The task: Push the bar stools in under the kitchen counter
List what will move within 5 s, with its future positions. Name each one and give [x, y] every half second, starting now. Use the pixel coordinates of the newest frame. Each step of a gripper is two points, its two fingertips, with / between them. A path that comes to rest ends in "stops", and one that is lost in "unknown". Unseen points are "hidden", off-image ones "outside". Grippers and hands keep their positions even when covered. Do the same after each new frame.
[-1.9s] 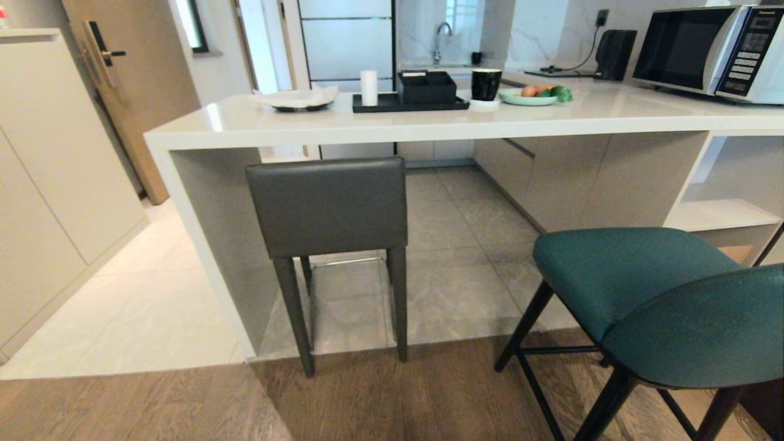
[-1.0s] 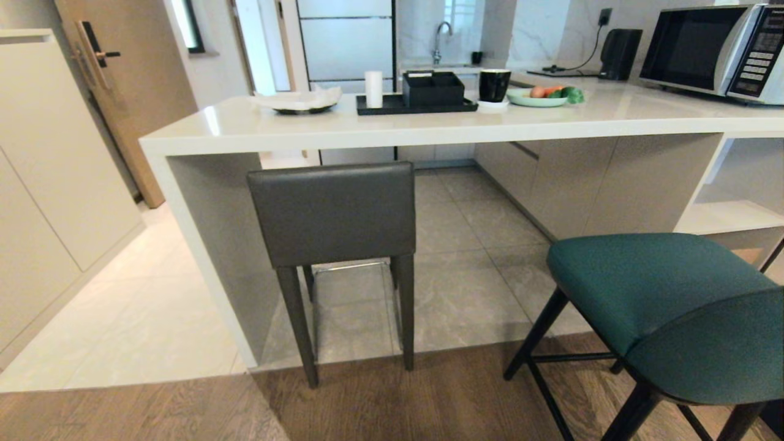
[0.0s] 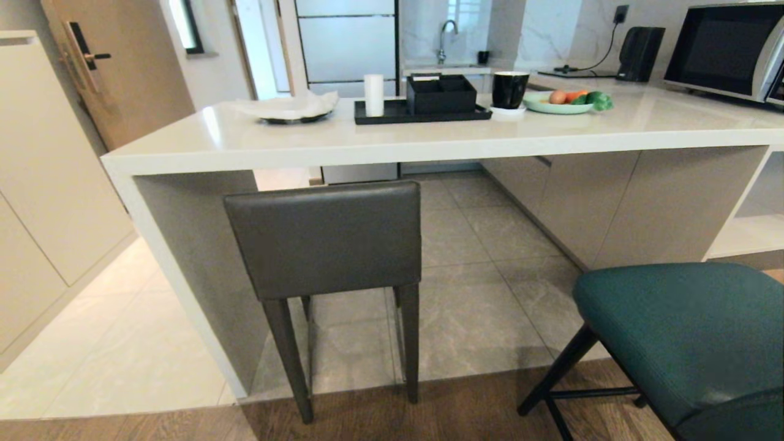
gray leather bar stool: [336, 277] [371, 276] [391, 282] [388, 300] [387, 326] [386, 344] [386, 346] [362, 347] [328, 348] stops
teal padded bar stool: [688, 361] [711, 358] [727, 362] [738, 376] [754, 397] [765, 412] [766, 413] [757, 413] [743, 411] stops

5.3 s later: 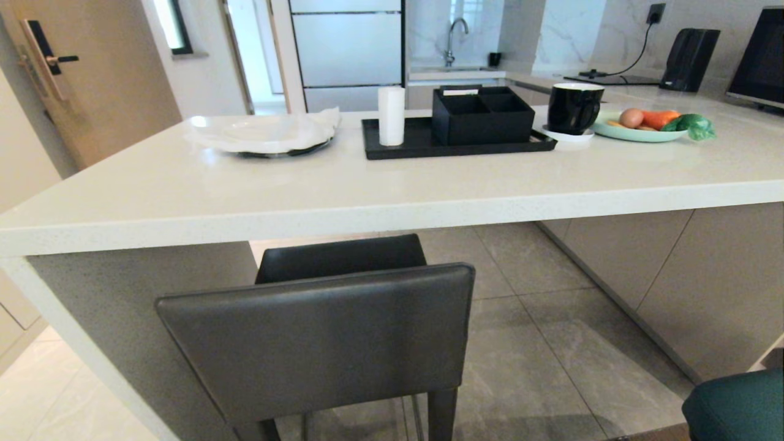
robot's left gripper: outside outside [114, 361]/[143, 418] [80, 239]/[115, 264] outside outside [12, 283]/[45, 317] [92, 305]/[105, 334] [149, 309]/[150, 339] [186, 310]/[183, 343] [209, 308]/[204, 342]
robot's right gripper: outside [699, 356]/[725, 302] [597, 360]/[610, 301] [574, 365]/[590, 311] [566, 364]/[583, 313] [555, 369]/[575, 320] [553, 373]/[572, 324] [545, 369]/[566, 322] [533, 358]/[555, 314] [499, 347]/[522, 302] [479, 347]/[498, 303]

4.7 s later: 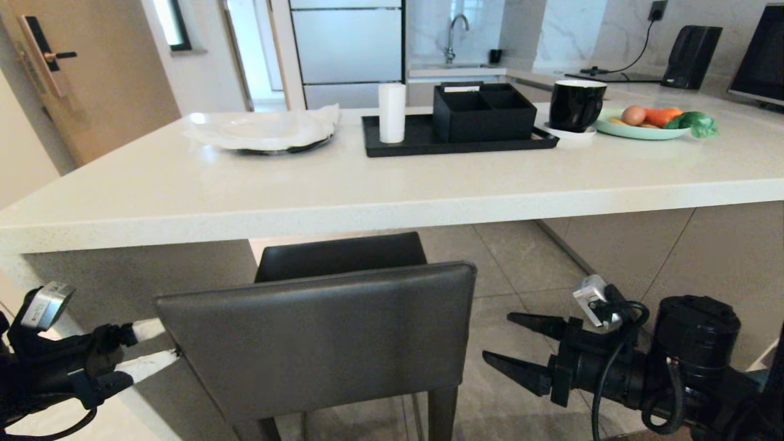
gray leather bar stool: [325, 345] [325, 345] [325, 345] [326, 343] [333, 339] [339, 336] [341, 338] stops
teal padded bar stool: [739, 410] [739, 410] [739, 410] [738, 408] [724, 393] [702, 370] [684, 347] [672, 325] [664, 309] stops
robot's left gripper: [197, 307]/[193, 339] [218, 309]/[211, 344] [219, 310]/[213, 349] [221, 312]/[215, 353] [228, 316]/[222, 357] [228, 316]/[221, 359] [228, 331]/[221, 376] [226, 341]/[218, 389] [226, 342]/[217, 390] [223, 345]/[215, 393] [222, 345]/[212, 396]
robot's right gripper: [487, 344]/[510, 301] [472, 349]/[487, 301] [446, 333]/[461, 287] [431, 335]/[446, 290] [428, 341]/[443, 295] [429, 340]/[444, 295] [430, 342]/[445, 296] [431, 345]/[447, 299] [432, 349]/[447, 303] [428, 329]/[450, 292] [428, 324]/[452, 289]

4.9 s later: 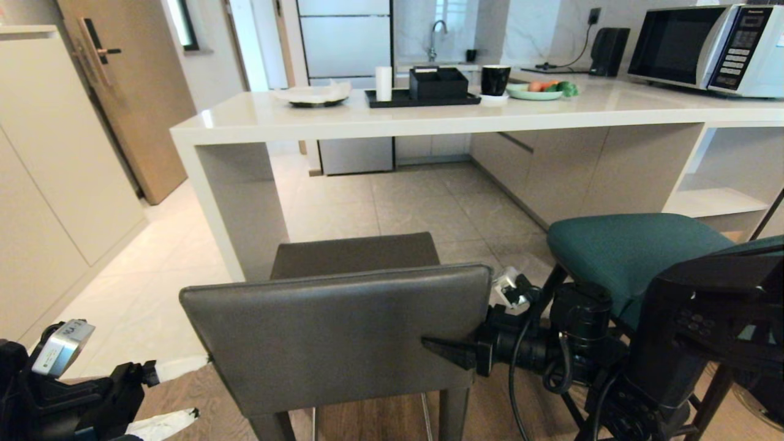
robot's left gripper: [223, 346]/[213, 397] [197, 343]/[193, 386] [129, 332]/[138, 366] [103, 197]/[133, 186] [124, 184]/[195, 178] [99, 172]/[182, 176] outside outside outside stops
robot's right gripper: [427, 326]/[451, 290] [441, 338]/[463, 298] [496, 299]/[526, 260] [600, 149]/[670, 155] [772, 134]/outside outside outside outside outside outside outside

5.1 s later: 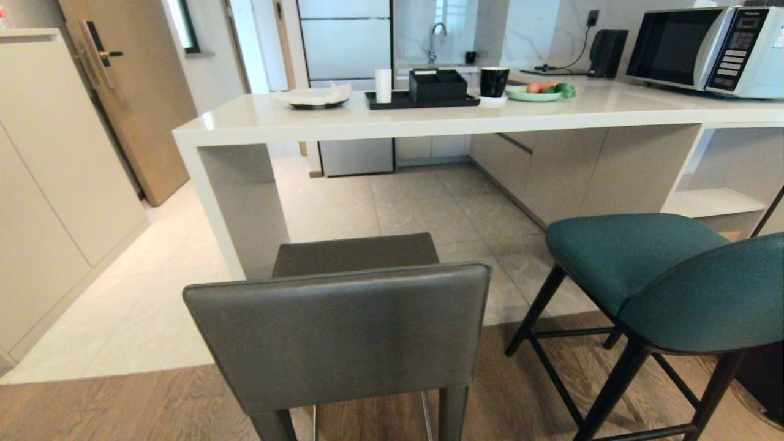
gray leather bar stool: [344, 342] [344, 342] [344, 342] [344, 342] [344, 342] [317, 341] [273, 340] [230, 338] [187, 336] [153, 334] [124, 332]
teal padded bar stool: [663, 307] [663, 307] [663, 307] [663, 307] [663, 307] [652, 307] [629, 308] [600, 309] [571, 311] [532, 312] [486, 312]

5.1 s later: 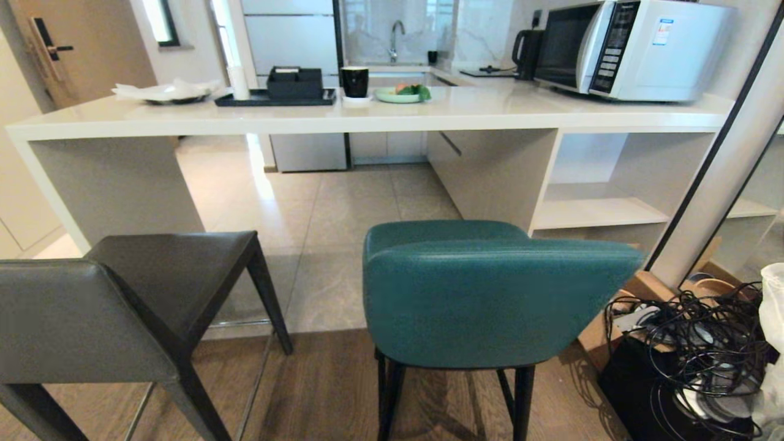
gray leather bar stool: [120, 332] [108, 329] [102, 327] [102, 327] [102, 327] [102, 327] [102, 327] [102, 327] [102, 327] [102, 327] [90, 339]
teal padded bar stool: [479, 312] [446, 312] [429, 310] [429, 310] [429, 310] [429, 310] [429, 310] [422, 301] [418, 296] stops
robot's left gripper: outside outside outside [49, 371]/[52, 371] [220, 267]/[222, 267] [295, 270]/[296, 271] [309, 263]/[311, 263] [324, 264]/[326, 264] [332, 261]/[334, 262] [326, 255]/[328, 255] [326, 257]/[328, 258]
robot's right gripper: outside outside outside outside [679, 247]/[681, 247] [593, 243]/[594, 243] [564, 241]/[565, 241] [533, 221]/[534, 221] [516, 217]/[517, 217] stops

